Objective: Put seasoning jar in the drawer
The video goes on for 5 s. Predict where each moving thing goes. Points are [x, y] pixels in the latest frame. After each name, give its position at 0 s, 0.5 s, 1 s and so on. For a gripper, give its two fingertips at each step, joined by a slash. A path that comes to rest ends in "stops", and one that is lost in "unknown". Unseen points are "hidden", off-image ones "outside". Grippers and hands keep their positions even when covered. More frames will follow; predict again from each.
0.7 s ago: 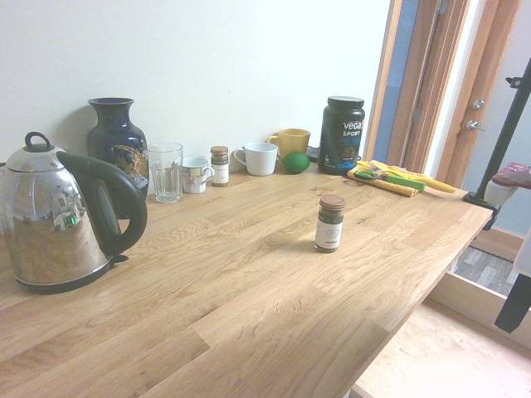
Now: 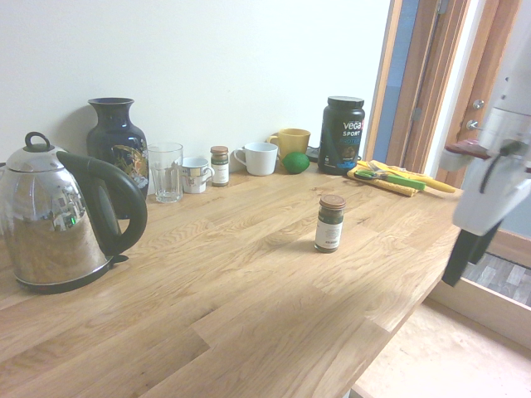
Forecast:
seasoning jar with copper lid: [329, 224] [329, 224] [329, 224] [329, 224] [329, 224] [329, 224] [328, 225] [327, 223] [351, 218] [390, 211] [438, 217]
white gripper with black fingers: [448, 284]/[472, 262] [403, 258]/[429, 241] [358, 233]/[387, 221] [327, 233]/[355, 221] [318, 239]/[345, 226] [316, 247]/[341, 235] [318, 248]/[338, 238] [319, 245]/[337, 236] [342, 240]/[358, 232] [379, 236]/[394, 227] [426, 243]/[439, 234]

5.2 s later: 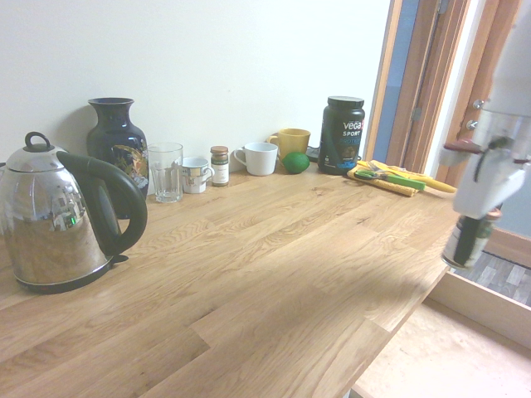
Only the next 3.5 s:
seasoning jar with copper lid: [471, 237] [529, 328] [520, 340] [509, 366] [499, 393] hidden hidden hidden
white gripper with black fingers: [459, 264]/[470, 254] outside [517, 370]/[527, 355] [503, 384]/[514, 376] [490, 396]/[502, 396] [476, 396]/[490, 396] [464, 396]/[482, 396] [457, 396]/[480, 396]

